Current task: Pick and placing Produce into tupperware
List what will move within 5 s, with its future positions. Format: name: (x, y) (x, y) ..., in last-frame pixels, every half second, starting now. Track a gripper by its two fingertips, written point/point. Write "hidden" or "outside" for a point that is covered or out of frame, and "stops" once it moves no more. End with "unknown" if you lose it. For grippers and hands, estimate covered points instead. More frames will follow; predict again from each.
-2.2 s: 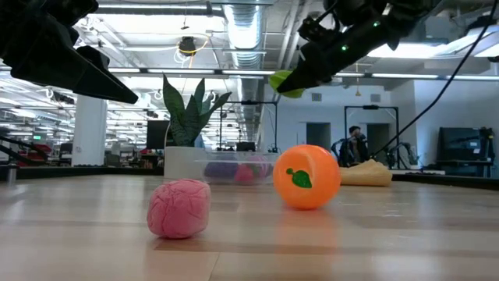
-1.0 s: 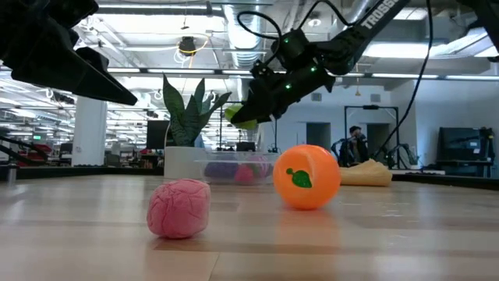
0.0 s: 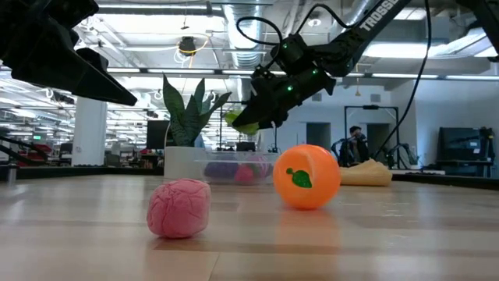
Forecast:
green toy leafy vegetable: (242, 122) (240, 127) (238, 133) (238, 134) (238, 134) (238, 134) (234, 154) stops
robot's right gripper: (234, 124)/(240, 130) (231, 133)/(238, 138) (230, 136)/(237, 141) (230, 136)/(237, 141) (230, 136)/(237, 141) (230, 136)/(236, 141) (230, 136)/(238, 144) (236, 130)/(241, 139) (271, 115)/(268, 129) (306, 124)/(300, 132) (321, 128)/(315, 136)

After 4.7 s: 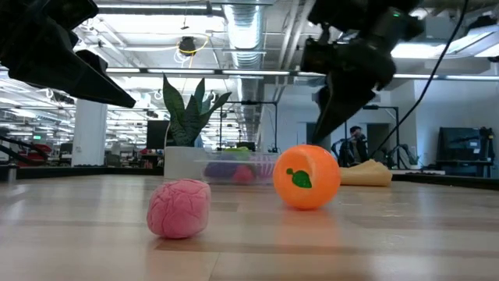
robot's right gripper: (321, 135)/(315, 141) (322, 127)/(318, 135) (325, 122)/(323, 136) (315, 152)/(313, 160) (304, 172)/(301, 178) (292, 185)/(291, 188) (290, 185)/(290, 187) (290, 185)/(290, 187) (290, 186)/(290, 187) (289, 186)/(289, 187) (284, 140)/(284, 143)

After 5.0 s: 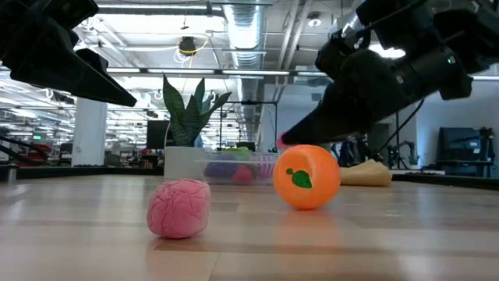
small pink toy fruit: (287, 142) (289, 103) (287, 100) (282, 107) (271, 91) (270, 98) (260, 132) (256, 148) (257, 151) (257, 155) (257, 156)
robot's right gripper: (284, 140)/(284, 143) (286, 101)/(286, 104) (284, 99)/(285, 101) (279, 107)/(281, 108) (268, 91)/(271, 92) (267, 98)/(270, 99) (249, 128)/(252, 128) (251, 136)/(255, 136) (256, 142)/(261, 143) (256, 129)/(261, 131) (280, 108)/(281, 112)

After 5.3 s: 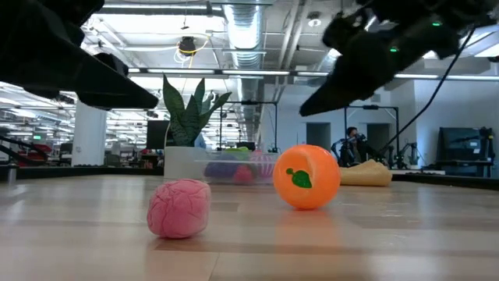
pink toy cabbage: (179, 208) (179, 208) (179, 208) (179, 208) (179, 208) (179, 208) (179, 208) (179, 208) (179, 208) (182, 206) (197, 171)
robot's left gripper: (156, 104)/(132, 92) (170, 104)/(130, 76) (195, 113)/(146, 84) (207, 119)/(157, 87) (234, 208)/(190, 217) (237, 210)/(192, 219) (226, 219)/(192, 226) (222, 221)/(197, 228) (222, 221)/(198, 227) (222, 220)/(203, 225) (231, 200)/(217, 203)
robot's right gripper: (302, 110)/(301, 114) (346, 81)/(336, 90) (383, 58)/(367, 71) (411, 65)/(392, 77) (420, 55)/(398, 69) stops

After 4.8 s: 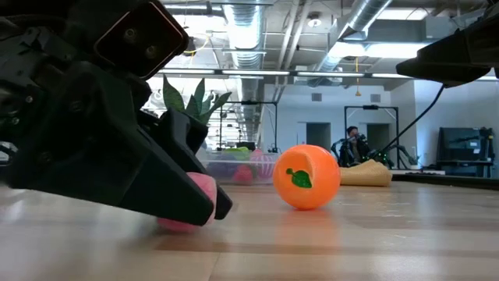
pink toy cabbage: (186, 202) (215, 125) (226, 105) (225, 118) (224, 130) (223, 143) (222, 156) stops
robot's left gripper: (224, 215)/(209, 219) (245, 143)/(236, 141) (239, 111)/(239, 114) (238, 134)/(239, 137) (230, 141)/(233, 144) (227, 144)/(230, 146) (226, 143)/(231, 147) (238, 117)/(240, 118) (241, 73)/(229, 62) (234, 104)/(219, 94) (218, 115)/(196, 105)
robot's right gripper: (420, 55)/(398, 69) (422, 56)/(399, 70) (427, 55)/(403, 69) (427, 57)/(403, 71) (428, 63)/(404, 76) (427, 66)/(404, 78) (427, 66)/(404, 78) (419, 66)/(399, 80) (399, 85)/(385, 97) (398, 80)/(379, 96) (386, 101)/(366, 120)

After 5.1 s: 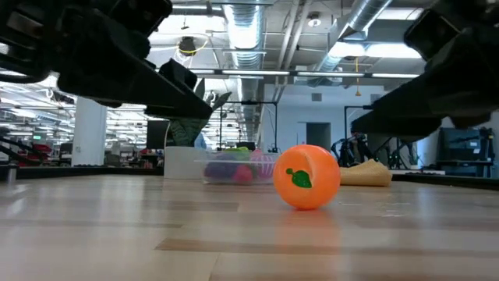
toy orange with green leaf: (306, 176) (306, 176) (306, 176) (306, 176) (306, 176) (307, 176) (317, 175) (323, 175) (328, 176) stops
robot's left gripper: (213, 116)/(188, 106) (204, 126)/(177, 120) (205, 127)/(180, 122) (204, 127)/(180, 122) (204, 128)/(180, 123) (201, 134)/(177, 129) (201, 135)/(176, 131) (201, 135)/(176, 131) (201, 135)/(176, 131) (199, 139)/(174, 136) (199, 139)/(174, 136)
robot's right gripper: (376, 109)/(355, 127) (346, 99)/(324, 121) (325, 100)/(308, 125) (303, 96)/(294, 122) (297, 123)/(292, 141) (279, 149)/(276, 162) (280, 191)/(278, 194) (279, 196)/(278, 198) (280, 197)/(278, 198) (280, 196)/(278, 198) (276, 192)/(273, 195)

